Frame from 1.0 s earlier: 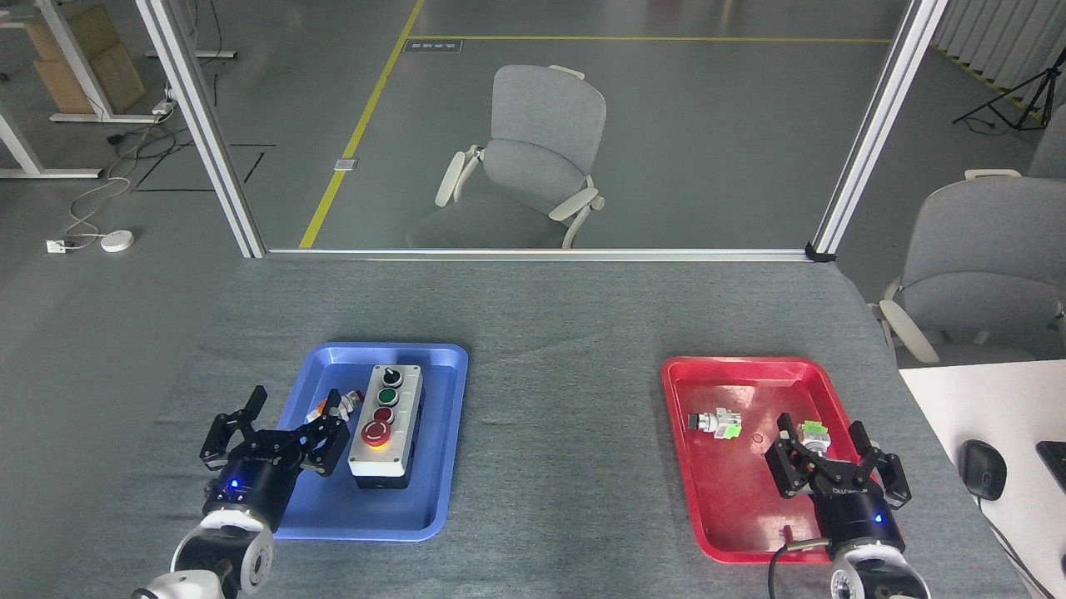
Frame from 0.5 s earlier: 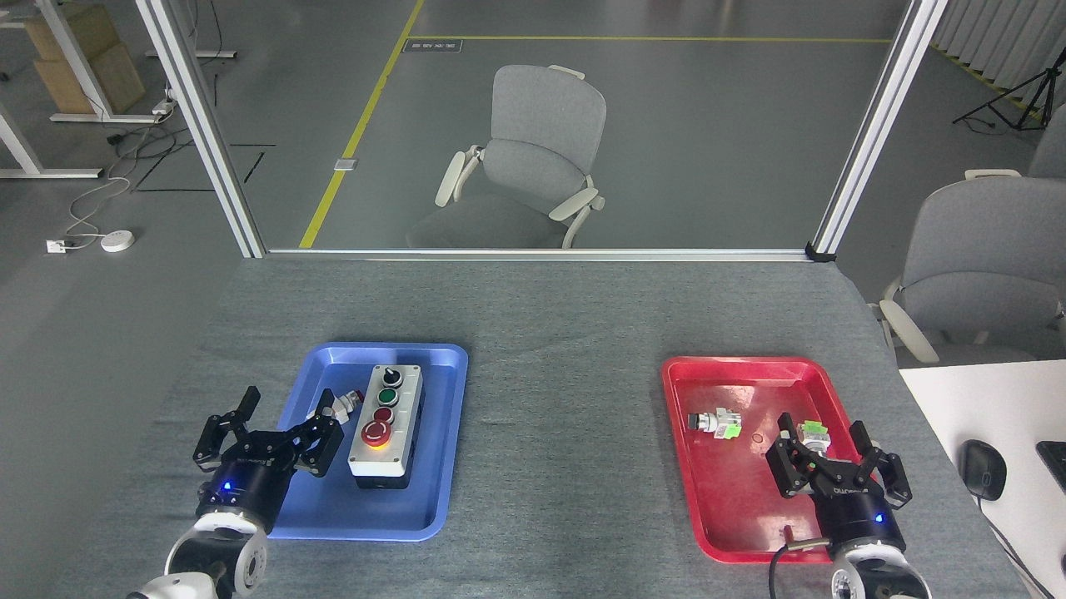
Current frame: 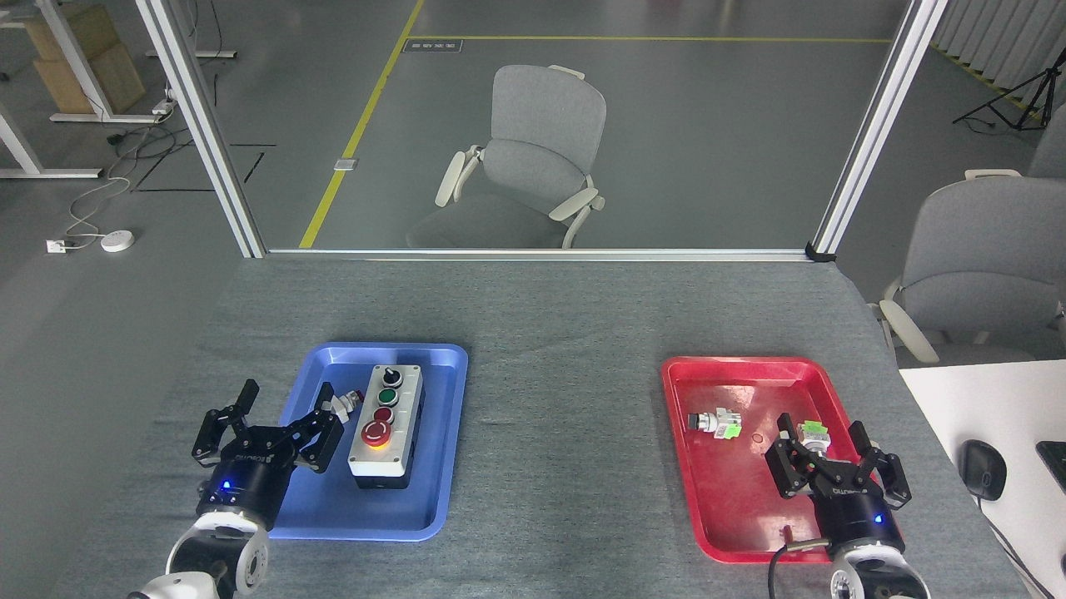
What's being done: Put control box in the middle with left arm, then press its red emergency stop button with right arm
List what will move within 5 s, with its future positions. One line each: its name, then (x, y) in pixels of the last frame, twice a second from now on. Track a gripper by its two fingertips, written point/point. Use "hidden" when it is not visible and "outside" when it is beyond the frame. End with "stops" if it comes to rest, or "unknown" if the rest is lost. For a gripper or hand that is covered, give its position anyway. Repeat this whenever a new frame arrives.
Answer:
grey control box with buttons: (386, 424) (386, 424) (386, 424) (386, 424) (384, 424) (379, 420) (406, 402) (468, 402) (523, 441) (551, 461) (556, 469)
robot's left gripper: (254, 383)/(323, 384) (260, 403)/(329, 405) (339, 438)/(404, 444) (345, 440)/(408, 445) (337, 448)/(398, 446) (359, 435)/(384, 433) (393, 411)/(393, 411) (493, 410)/(493, 410) (523, 449)/(523, 449) (543, 471)/(543, 471) (513, 476)/(578, 487)

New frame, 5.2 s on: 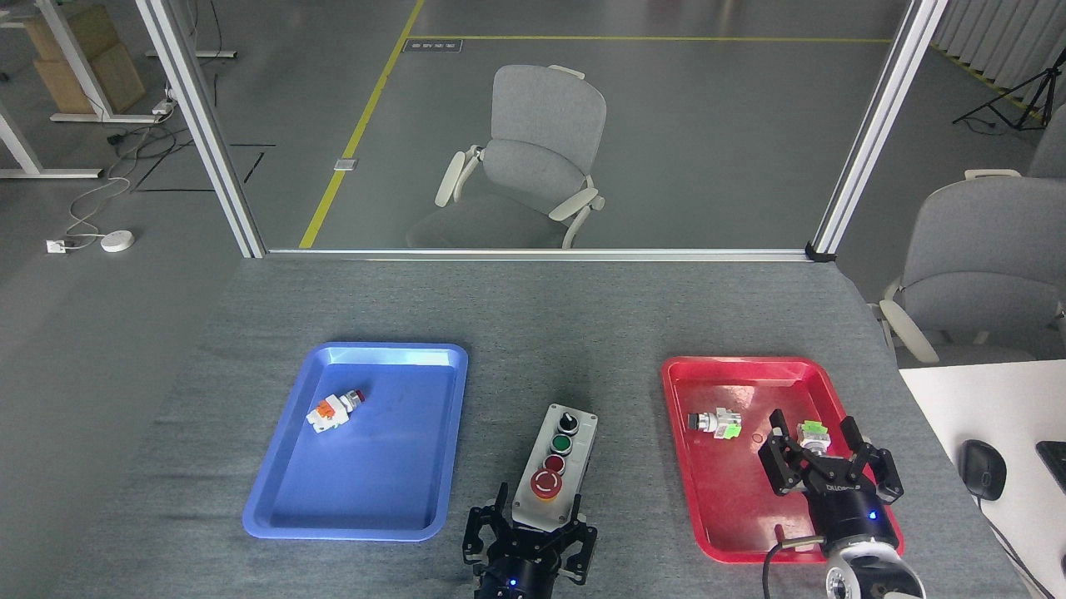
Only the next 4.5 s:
grey control box with buttons: (556, 471) (531, 469) stops
robot's left gripper: (500, 485)/(566, 493) (296, 477)/(373, 471) (237, 478)/(312, 473) (204, 444)/(275, 442) (216, 431)/(285, 432) (216, 428)/(284, 430) (224, 425)/(290, 428) (227, 422)/(295, 424) (231, 417)/(298, 417) (245, 432)/(309, 429)
robot's right gripper: (841, 418)/(778, 413) (807, 394)/(784, 393) (696, 377)/(696, 377) (522, 416)/(522, 416) (506, 453)/(506, 453) (505, 455)/(505, 455) (500, 468)/(500, 468) (559, 406)/(513, 427) (741, 347)/(692, 350) (809, 428)/(751, 428)

